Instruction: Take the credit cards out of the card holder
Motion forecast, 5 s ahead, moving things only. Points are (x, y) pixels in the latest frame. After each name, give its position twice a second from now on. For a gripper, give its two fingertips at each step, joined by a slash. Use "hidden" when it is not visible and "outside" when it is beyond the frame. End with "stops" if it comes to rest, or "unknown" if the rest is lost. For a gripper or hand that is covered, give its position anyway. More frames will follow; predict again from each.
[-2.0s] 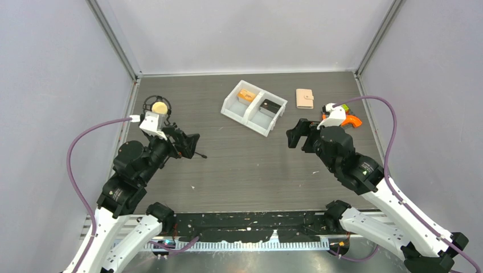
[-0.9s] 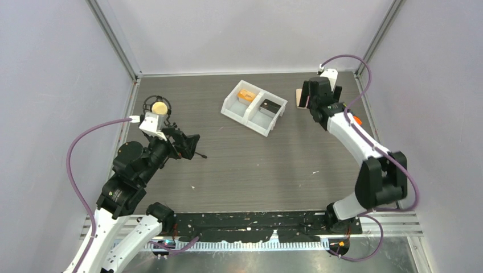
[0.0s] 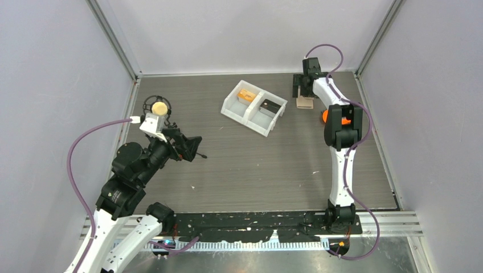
tan card holder: (304, 99) (304, 99) (304, 100) (302, 122) (298, 142) (281, 165) hidden (274, 174) stops
robot's left gripper: (179, 129)/(201, 136) (180, 129)/(203, 136) (180, 129)/(203, 136) (180, 129)/(203, 136) (179, 129)/(202, 135) (176, 129)/(199, 134) (177, 130)/(200, 134) (180, 146)/(201, 150) (187, 160)/(206, 164) stops
robot's right gripper: (298, 97)/(316, 97) (298, 99)/(316, 99) (297, 101)/(312, 102) (299, 119)/(311, 121) (297, 144)/(308, 144) (285, 164)/(296, 163) (257, 188)/(270, 181) (263, 172)/(272, 168) (272, 166)/(280, 164) (274, 168)/(280, 166) (271, 170)/(277, 168)

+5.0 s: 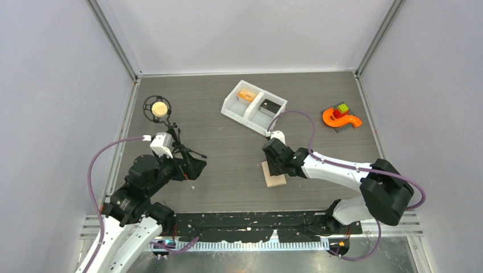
tan card holder: (274, 174) (274, 174) (262, 180) (248, 185) (245, 185) (245, 186) (244, 189) (243, 187) (246, 186) (254, 184) (254, 184)
robot's left gripper: (187, 160)/(206, 161) (188, 161)/(206, 161) (197, 165)/(215, 166) (210, 177)/(224, 177) (224, 180)/(238, 179) (231, 181)/(237, 181) (226, 183)/(235, 183) (227, 176)/(240, 177) stops
robot's right gripper: (271, 170)/(277, 168) (274, 170)/(277, 170) (267, 174)/(268, 174) (250, 179)/(250, 179) (248, 179)/(249, 179) (249, 179)/(250, 179) (254, 177)/(254, 177) (249, 174)/(249, 174) (260, 171)/(261, 171) (283, 179)/(283, 179) (280, 167)/(289, 169)

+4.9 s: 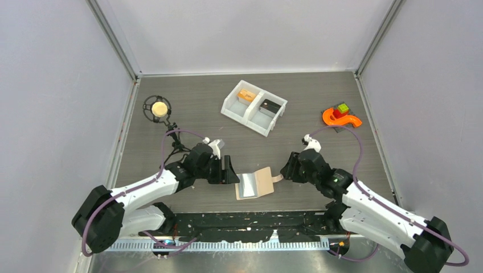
robot's left gripper: (228, 180)/(239, 180) (223, 176)/(234, 176) (205, 169)/(218, 169) (204, 172)/(218, 173) (204, 175)/(218, 175) (204, 175)/(218, 175) (206, 175)/(219, 176) (217, 179)/(226, 179) (225, 179)/(231, 179) (228, 179)/(234, 179) (234, 179)/(240, 179)
robot's right gripper: (282, 171)/(289, 173) (255, 175)/(264, 173) (243, 183)/(262, 180) (243, 184)/(263, 181) (244, 184)/(263, 180) (242, 182)/(260, 179) (244, 182)/(256, 180) (245, 182)/(253, 181) (250, 181)/(257, 180) (259, 179)/(267, 179) (266, 177)/(274, 176)

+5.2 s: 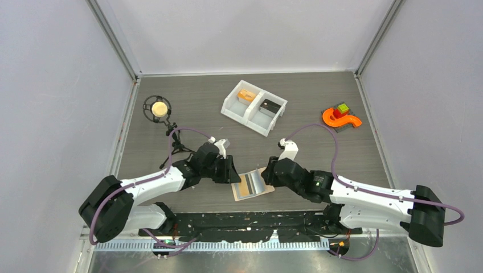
orange credit card: (245, 185) (245, 185) (245, 185) (245, 185) (245, 185) (245, 185) (247, 183) (251, 183) (257, 181) (260, 181) (258, 176)
robot's left gripper: (235, 179)/(240, 180) (236, 178)/(241, 178) (235, 180)/(239, 180) (234, 183)/(237, 183) (234, 185)/(236, 185) (235, 184)/(237, 184) (234, 184)/(236, 184) (234, 184)/(236, 184) (233, 184)/(237, 184) (235, 177)/(243, 177) (245, 178)/(255, 185)
robot's right gripper: (262, 174)/(269, 174) (247, 182)/(251, 181) (253, 179)/(255, 179) (252, 183)/(253, 183) (250, 183)/(252, 183) (252, 183)/(252, 183) (254, 181)/(255, 181) (257, 180)/(257, 180) (262, 178)/(262, 178) (265, 178)/(265, 178) (262, 172)/(262, 172)

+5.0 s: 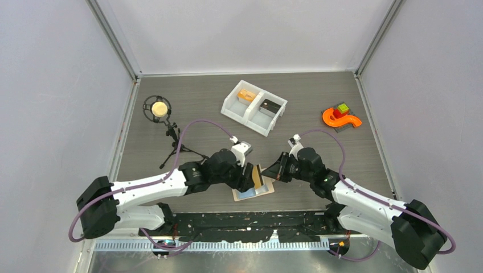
robot's left gripper: (244, 177)/(254, 184) (248, 176)/(259, 188) (252, 173)/(259, 181) (256, 177)/(256, 177) (246, 174)/(249, 176) (251, 180)/(256, 183) stops
robot's right gripper: (263, 173)/(263, 173) (262, 168)/(262, 168) (262, 170)/(263, 170) (261, 168)/(262, 169) (267, 166)/(273, 167) (272, 166)/(284, 169) (267, 164)/(278, 166) (269, 167)/(274, 168) (269, 169)/(272, 170) stops

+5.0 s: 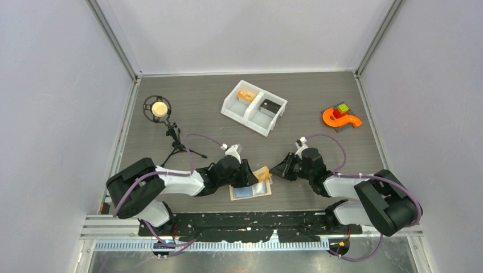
orange credit card: (262, 174) (259, 170) (258, 168) (257, 170) (254, 174) (254, 177) (256, 180) (257, 181) (257, 154) (250, 112) (246, 95)
robot's left gripper: (251, 180)/(258, 179) (245, 172)/(254, 171) (243, 168)/(250, 167) (247, 167)/(251, 166) (247, 169)/(247, 169) (247, 177)/(247, 177) (249, 178)/(249, 178) (251, 177)/(251, 177) (234, 168)/(246, 169) (204, 157)/(224, 161) (194, 162)/(214, 169)
robot's right gripper: (270, 171)/(270, 171) (268, 165)/(268, 166) (268, 164)/(268, 164) (267, 164)/(267, 164) (264, 169)/(265, 169) (264, 172)/(266, 171) (264, 175)/(266, 173) (264, 174)/(264, 174) (265, 161)/(265, 161) (260, 106)/(261, 106) (254, 93)/(255, 94)

